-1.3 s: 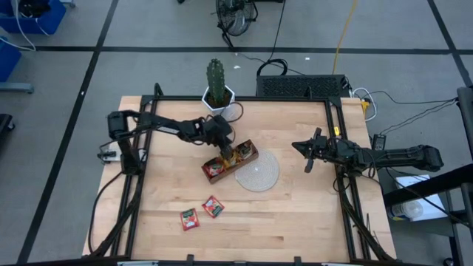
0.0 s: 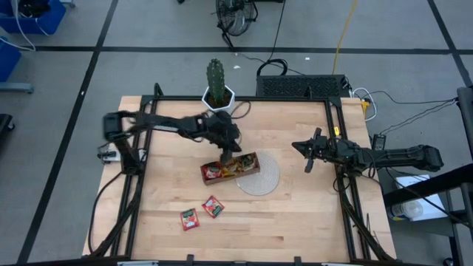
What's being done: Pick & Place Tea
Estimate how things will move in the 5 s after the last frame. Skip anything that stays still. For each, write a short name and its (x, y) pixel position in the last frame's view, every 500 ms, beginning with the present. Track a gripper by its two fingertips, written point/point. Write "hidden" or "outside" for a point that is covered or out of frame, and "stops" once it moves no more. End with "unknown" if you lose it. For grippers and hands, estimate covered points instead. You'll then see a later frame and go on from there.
red tea bag: (189, 219) (189, 219) (189, 219) (189, 219) (189, 219) hidden hidden hidden (205, 189) (215, 172) (216, 173)
robot's left gripper: (242, 152)/(242, 152) (204, 181)/(204, 182) (195, 228)/(202, 234) (195, 219)/(203, 220) (180, 225)/(189, 223) (182, 224)/(191, 222) (182, 223)/(191, 223) (187, 222)/(188, 222) (199, 189)/(199, 189) (216, 165)/(216, 165) (217, 171)/(217, 171)

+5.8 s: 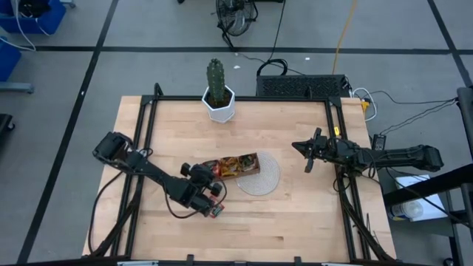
robot's left gripper: (212, 169)/(213, 169) (214, 166)/(215, 167) (213, 164)/(216, 167) (208, 164)/(214, 168) (209, 167)/(215, 172) (215, 171)/(215, 171) (218, 173)/(218, 173) (216, 171)/(216, 171) (220, 176)/(220, 176) (216, 174)/(216, 174) (215, 204)/(216, 208)

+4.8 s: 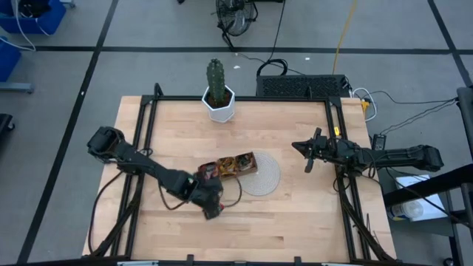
red tea bag: (213, 206) (213, 206) (213, 206) (214, 207) (214, 208) hidden hidden hidden (211, 169) (209, 168) (206, 168)
robot's left gripper: (219, 192)/(219, 193) (205, 205)/(207, 215) (203, 202)/(207, 212) (209, 203)/(211, 212) (207, 202)/(209, 209) (206, 211)/(206, 211) (208, 177)/(208, 177) (210, 168)/(210, 168) (204, 167)/(204, 167) (205, 172)/(205, 172) (202, 174)/(202, 175)

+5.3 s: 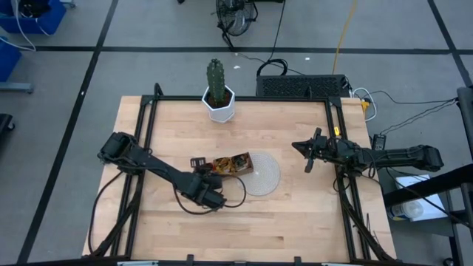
wooden tea box: (224, 168) (224, 168) (224, 168) (231, 167) (244, 166) (251, 166) stops
round white coaster: (257, 173) (257, 173) (257, 173) (261, 173) (268, 175) stops
red tea bag: (206, 170) (206, 170) (206, 170) (213, 169) (226, 168) (233, 168) stops
red tea bag: (206, 168) (206, 168) (206, 168) (213, 167) (226, 167) (233, 166) stops
robot's left gripper: (205, 174)/(206, 177) (199, 165)/(201, 170) (191, 175)/(191, 176) (202, 170)/(202, 171) (218, 162)/(218, 163) (218, 155)/(219, 158) (186, 137)/(186, 139) (174, 135)/(175, 137) (180, 140)/(181, 142) (181, 142)/(181, 144) (185, 151)/(185, 153)

